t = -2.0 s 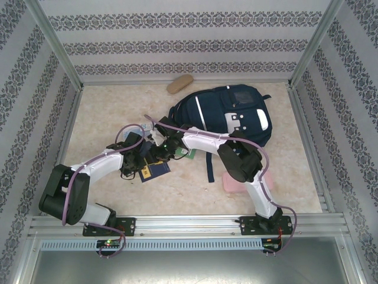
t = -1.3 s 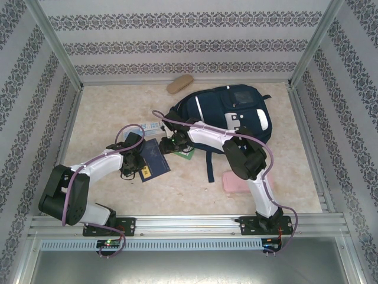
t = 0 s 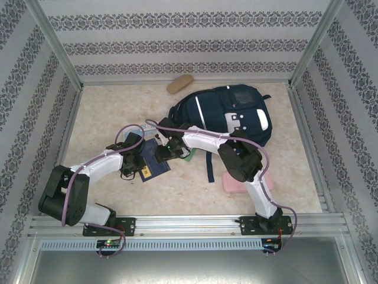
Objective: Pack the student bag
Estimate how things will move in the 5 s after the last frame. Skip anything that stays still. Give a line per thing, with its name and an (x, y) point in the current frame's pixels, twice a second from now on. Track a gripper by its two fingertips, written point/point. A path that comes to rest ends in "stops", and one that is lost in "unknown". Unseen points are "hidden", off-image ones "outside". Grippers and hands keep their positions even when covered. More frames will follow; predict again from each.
navy book with yellow label: (152, 160) (147, 163) (143, 161) (152, 145) (161, 128) (164, 115) (163, 109) (162, 109) (162, 111) stops
robot's left gripper: (136, 170)/(139, 168) (133, 171)/(135, 170) (132, 171)/(134, 170) (136, 171)/(139, 170) (138, 155)/(147, 149) (153, 132)/(158, 124) (153, 125)/(156, 117) (152, 124)/(156, 116) (149, 129)/(155, 121) (151, 119)/(151, 116) (147, 120)/(148, 119)
robot's right gripper: (159, 161)/(167, 159) (156, 163)/(161, 163) (150, 158)/(154, 159) (149, 165)/(151, 165) (160, 144)/(162, 145) (164, 124)/(165, 125) (161, 116)/(162, 118) (161, 116)/(162, 117) (161, 119)/(162, 120) (160, 118)/(161, 119) (172, 119)/(177, 122)

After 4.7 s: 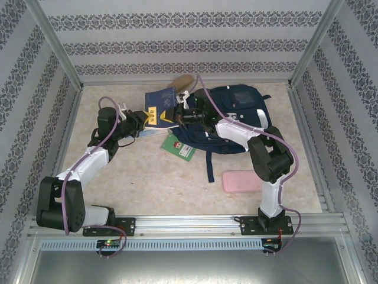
navy book with yellow label: (161, 109) (160, 113) (158, 118) (157, 121) (157, 121) (157, 121) (171, 122) (197, 111) (190, 110) (187, 111) hidden
robot's left gripper: (150, 117)/(150, 115) (145, 121)/(146, 120) (144, 122)/(145, 121) (145, 123)/(145, 122) (145, 124)/(146, 123) (145, 124)/(146, 122) (159, 126)/(160, 125) (186, 116)/(187, 115) (179, 111)/(180, 110) (179, 115)/(180, 114) (211, 113)/(212, 112)
robot's right gripper: (161, 118)/(162, 119) (183, 116)/(189, 118) (191, 126)/(199, 123) (196, 125)/(196, 125) (189, 122)/(196, 120) (194, 128)/(194, 128) (203, 108)/(204, 108) (221, 94)/(222, 94) (227, 92)/(228, 93) stops

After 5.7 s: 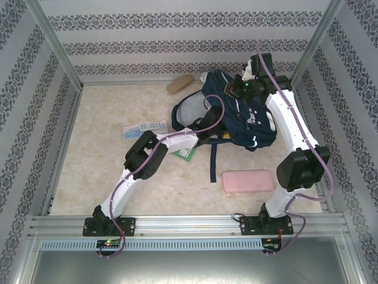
navy backpack: (227, 114) (225, 116) (224, 121) (225, 122) (226, 121) stops
green book: (179, 147) (179, 147) (179, 147) (179, 147) (179, 147) (179, 147) (180, 147) (183, 145) (185, 144) stops
robot's left gripper: (235, 123)/(239, 121) (206, 125)/(217, 120) (161, 134)/(173, 129) (157, 149)/(167, 146) (160, 144)/(167, 142) (162, 145)/(170, 143) (165, 144)/(172, 142) (169, 136)/(174, 133) (173, 135)/(177, 132) (172, 141)/(177, 141) (175, 137)/(180, 135)
robot's right gripper: (226, 91)/(226, 91) (222, 93)/(222, 94) (211, 105)/(215, 106) (196, 127)/(207, 126) (190, 152)/(199, 155) (187, 153)/(193, 156) (187, 154)/(194, 156) (188, 153)/(195, 156) (191, 154)/(198, 157) stops

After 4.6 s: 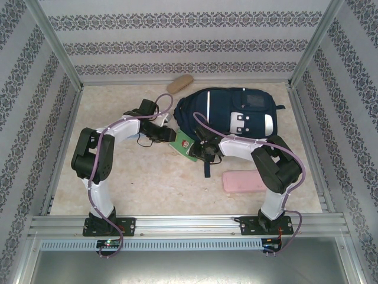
green book: (187, 145) (188, 144) (178, 146) (178, 146) (178, 146) (180, 146) (181, 146) (183, 145) (188, 142) (190, 143) (191, 144)
robot's left gripper: (172, 141)/(177, 141) (176, 135)/(181, 134) (190, 136)/(194, 133) (159, 130)/(165, 127) (157, 141)/(163, 139) (161, 138)/(167, 135) (166, 142)/(172, 140) (171, 138)/(177, 136) (179, 130)/(183, 128) (179, 132)/(183, 132) (186, 133)/(189, 132)
robot's right gripper: (192, 155)/(198, 157) (193, 155)/(199, 158) (190, 153)/(196, 155) (191, 153)/(197, 155) (190, 147)/(195, 149) (194, 151)/(201, 152) (194, 152)/(200, 153) (192, 151)/(199, 152) (194, 150)/(200, 152) (195, 151)/(201, 153) (196, 152)/(203, 154)

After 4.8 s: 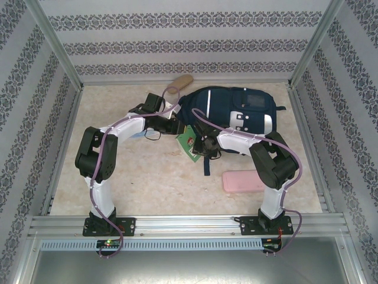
navy backpack: (226, 118) (226, 118) (226, 118) (226, 119) (226, 119) (223, 118) (218, 117) stops
green book: (191, 144) (190, 144) (189, 144) (180, 142) (170, 140) (169, 133) (174, 123) (183, 111) hidden hidden hidden
robot's left gripper: (183, 133)/(186, 133) (184, 136)/(188, 133) (184, 142)/(188, 140) (181, 141)/(183, 140) (164, 135)/(167, 133) (161, 135)/(164, 133) (163, 127)/(165, 125) (182, 110)/(184, 108) (202, 109)/(204, 107) (197, 102)/(199, 100) (222, 111)/(224, 110)
robot's right gripper: (196, 152)/(202, 154) (195, 151)/(201, 153) (195, 151)/(201, 152) (194, 136)/(203, 138) (193, 110)/(202, 110) (197, 117)/(197, 117) (204, 98)/(205, 98) (211, 93)/(212, 93) (216, 92)/(217, 92) (222, 93)/(222, 93) (220, 93)/(221, 93)

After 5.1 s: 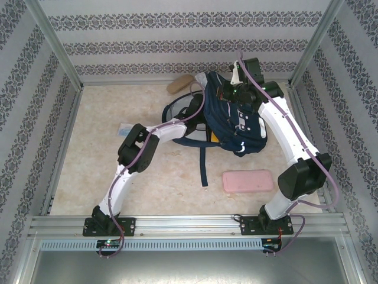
navy backpack: (218, 115) (219, 117) (220, 118) (224, 117) stops
pink pencil case: (248, 181) (248, 181) (248, 181) (248, 181) (248, 181) (248, 181) (248, 180) (245, 176) (245, 170) (239, 169) (227, 170)
robot's left gripper: (226, 113)/(228, 111) (217, 118)/(225, 113) (187, 126)/(198, 124) (187, 141)/(199, 147) (214, 158)/(225, 174) (227, 172)/(234, 192) (232, 169)/(237, 190) (229, 164)/(235, 184) (231, 159)/(238, 179) (229, 159)/(236, 178) (217, 163)/(225, 180)
robot's right gripper: (220, 93)/(220, 93) (221, 93)/(221, 93) (217, 100)/(217, 100) (218, 100)/(219, 100) stops

